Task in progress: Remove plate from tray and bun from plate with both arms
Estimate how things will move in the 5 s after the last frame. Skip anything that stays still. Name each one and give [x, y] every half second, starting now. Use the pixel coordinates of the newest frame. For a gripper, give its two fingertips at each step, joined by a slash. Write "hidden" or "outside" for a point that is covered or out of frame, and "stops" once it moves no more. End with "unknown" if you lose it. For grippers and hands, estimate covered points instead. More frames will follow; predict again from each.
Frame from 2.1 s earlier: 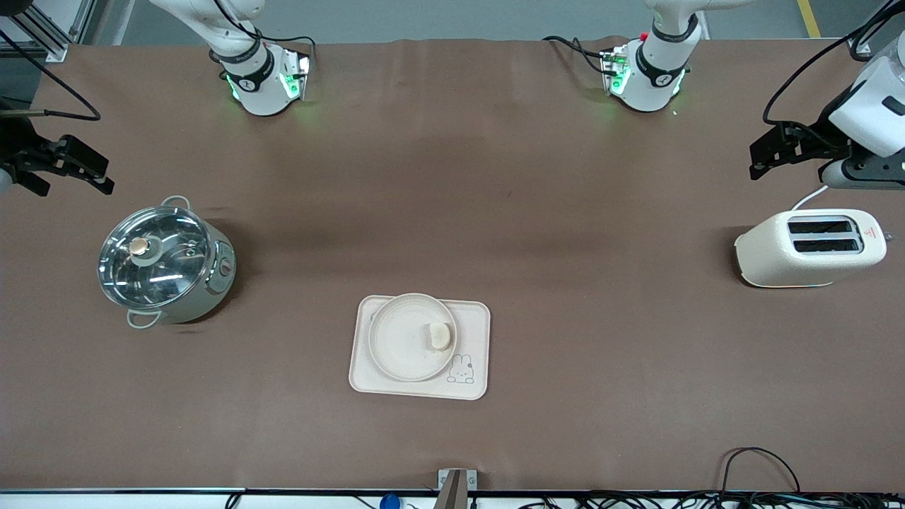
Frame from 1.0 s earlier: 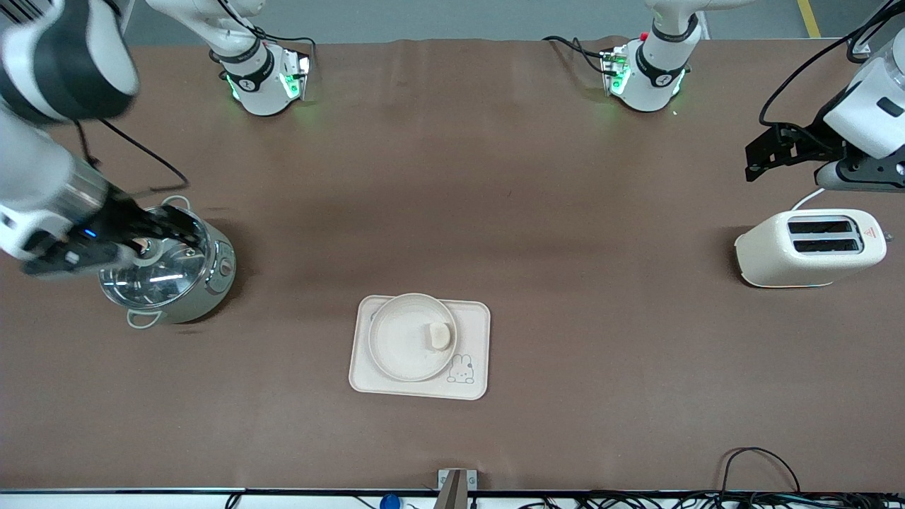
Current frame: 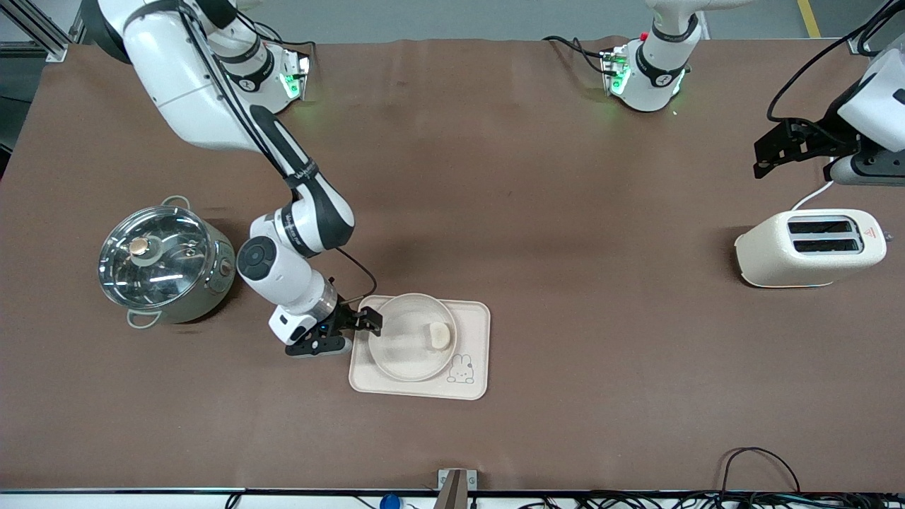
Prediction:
round cream plate: [412, 336] [412, 336] [414, 336] [417, 320] [434, 268] [449, 242] [463, 216] stops
small pale bun: [438, 335] [438, 335] [441, 334] [444, 316] [461, 262] [474, 235] [487, 208] [488, 206] hidden hidden hidden
robot's left gripper: [758, 174]/[822, 176] [757, 167]/[821, 169] [756, 165]/[819, 168] [764, 164]/[829, 165] [762, 164]/[826, 166] [766, 164]/[831, 166] [765, 165]/[829, 166] [736, 178]/[798, 182] [610, 214]/[664, 222] [492, 214]/[535, 209] [469, 211]/[503, 199]
robot's right gripper: [340, 337]/[376, 332] [361, 341]/[390, 337] [375, 346]/[378, 345] [369, 333]/[372, 332] [399, 269]/[401, 268] [423, 234]/[425, 233] [422, 229]/[434, 224] [357, 264]/[391, 253] [226, 297]/[269, 290] [124, 268]/[175, 264] [84, 248]/[141, 245]

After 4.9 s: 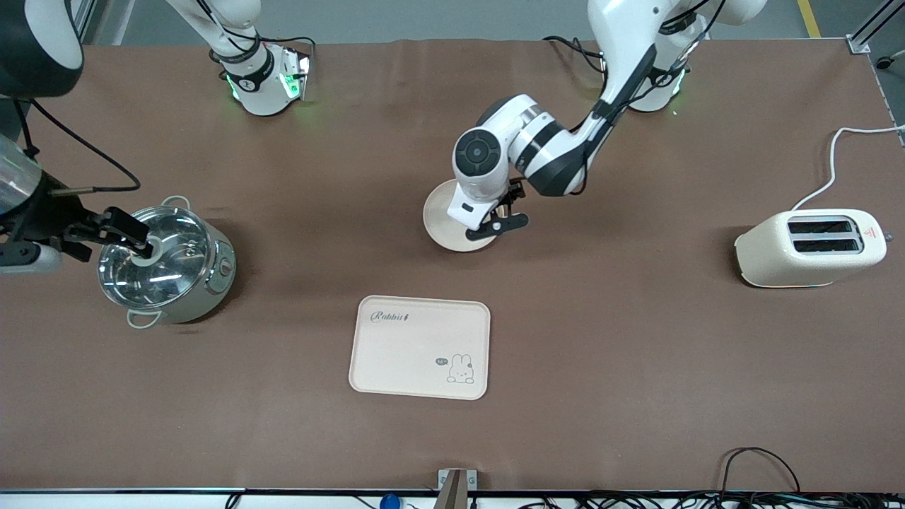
small pale bun: hidden hidden hidden hidden hidden hidden hidden hidden [527, 259] [588, 281] [613, 294]
robot's left gripper: [472, 211]/[508, 200] [465, 215]/[493, 201] [476, 216]/[501, 203] [484, 217]/[506, 205] [484, 215]/[504, 204] [480, 213]/[498, 203] [482, 209]/[492, 203] [480, 214]/[484, 212] [508, 253]/[512, 250] [596, 291]/[601, 287] [641, 318]/[652, 311]
robot's right gripper: [91, 256]/[147, 253] [51, 230]/[110, 233] [50, 214]/[109, 217] [63, 188]/[119, 190] [68, 186]/[124, 188] [56, 180]/[113, 182] [50, 171]/[108, 173] stops

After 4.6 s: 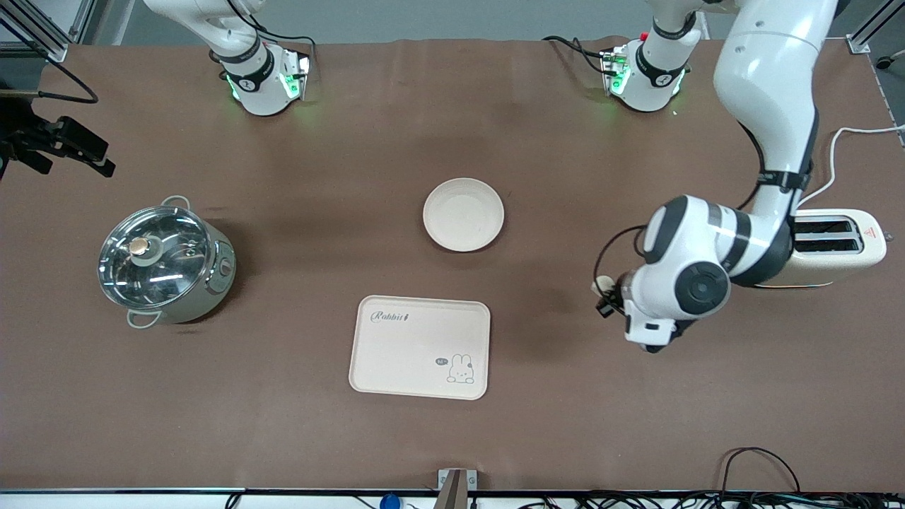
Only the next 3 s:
small pale bun: [605, 287] [615, 296] [626, 306] [636, 315] stops
robot's left gripper: [611, 296]/[616, 292] [642, 320]/[654, 312] [648, 340]/[683, 320] [700, 307]/[749, 289] [741, 234]/[802, 226] [783, 173]/[848, 172] [778, 163]/[843, 164]

